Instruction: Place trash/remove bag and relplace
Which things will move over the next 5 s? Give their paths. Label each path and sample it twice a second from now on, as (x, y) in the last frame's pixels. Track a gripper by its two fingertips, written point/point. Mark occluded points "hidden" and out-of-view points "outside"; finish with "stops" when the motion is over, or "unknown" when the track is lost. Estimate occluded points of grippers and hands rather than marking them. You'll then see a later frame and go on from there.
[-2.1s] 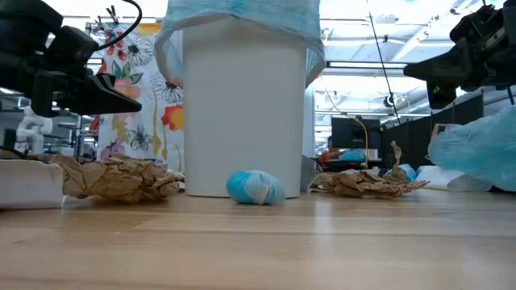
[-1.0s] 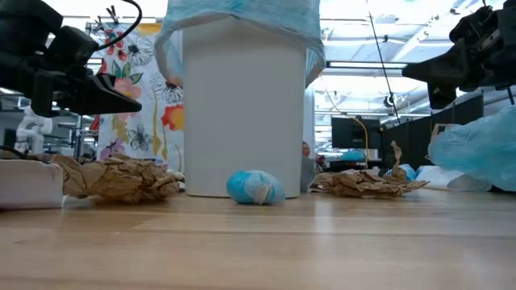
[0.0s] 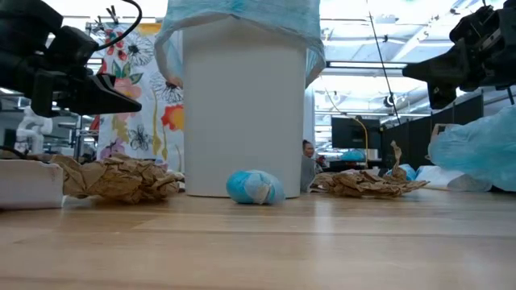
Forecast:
robot's left gripper: (141, 114)/(139, 115) (140, 114)/(139, 115) (140, 114)/(140, 112) (139, 114)/(140, 111) (130, 97)/(130, 94) (132, 43)/(132, 40) (121, 22)/(121, 20) (109, 71)/(110, 70) (103, 136)/(105, 136) (126, 135)/(135, 131) (132, 156)/(143, 155)

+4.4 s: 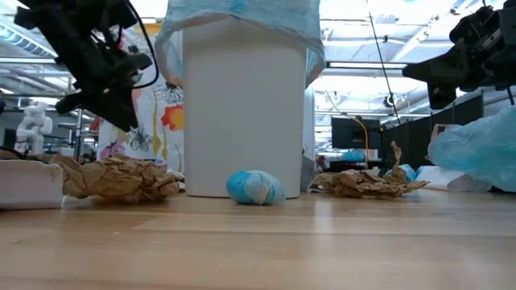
small brown paper scrap: (126, 168) (127, 167) (128, 166) (129, 166) (130, 166) (131, 167) (115, 169) (113, 127) hidden hidden hidden
robot's left gripper: (129, 132)/(136, 128) (133, 150)/(143, 148) (121, 182)/(127, 182) (137, 150)/(137, 150) (129, 148)/(134, 148) (123, 175)/(133, 180) (105, 183)/(106, 183) (109, 130)/(110, 130) (162, 29)/(162, 29) outside outside

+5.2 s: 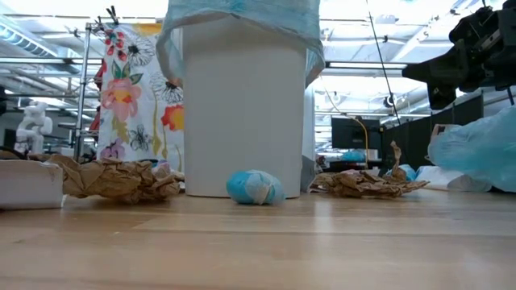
crumpled white and blue wrapper: (161, 172) (161, 172) (161, 172) (161, 172) (162, 173) (164, 173) (163, 171) (158, 143) (153, 79) hidden hidden
robot's left gripper: outside (160, 5)/outside (135, 71)/(143, 69) (152, 124)/(160, 120) (151, 153)/(158, 150) (155, 175)/(162, 174) (161, 178)/(161, 178) (148, 145)/(148, 145) (157, 52)/(157, 52) outside outside

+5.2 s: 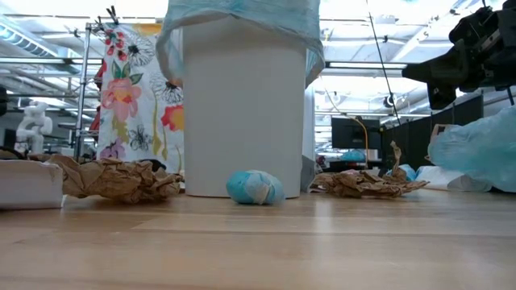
twisted brown paper scrap: (400, 176) (400, 176) (400, 176) (400, 176) (400, 176) (400, 176) (400, 177) (400, 177) (396, 180) (388, 176) (385, 164)
robot's left gripper: (256, 11)/(259, 4) outside (175, 20)/(178, 14) (140, 67)/(146, 62) (138, 98)/(145, 91) (137, 105)/(143, 99) (139, 105)/(144, 99) (132, 110)/(136, 105) (128, 111)/(132, 107) stops
robot's right gripper: (401, 74)/(401, 74) (401, 74)/(401, 74) (401, 74)/(401, 74) (401, 74)/(401, 74) (401, 69)/(401, 69) (388, 53)/(388, 53) (397, 115)/(397, 115) (388, 141)/(401, 147) (388, 178)/(404, 182) (390, 192)/(392, 192) (405, 131)/(405, 131)

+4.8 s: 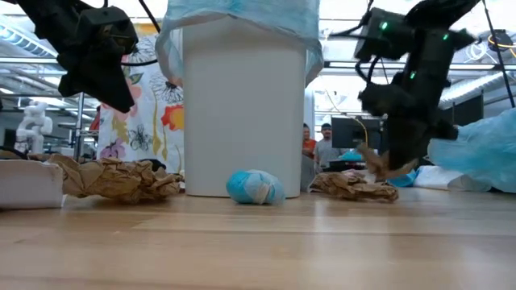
white trash bin with blue liner: (243, 95) (243, 95) (243, 95) (243, 95) (243, 95) (243, 95) (243, 95) (240, 95) (235, 95) stops
pale pink paper wad: (352, 177) (352, 177) (352, 177) (352, 177) (352, 177) (352, 177) (352, 177) hidden hidden (362, 144) (344, 74)
robot's right gripper: (394, 168)/(394, 168) (370, 57)/(370, 57) outside outside/(268, 2) (281, 3)/(287, 13) (341, 38)/(348, 42) (352, 121)/(361, 124) (349, 152)/(360, 158) (344, 176)/(355, 179) (355, 169)/(355, 169) (351, 66)/(351, 66)

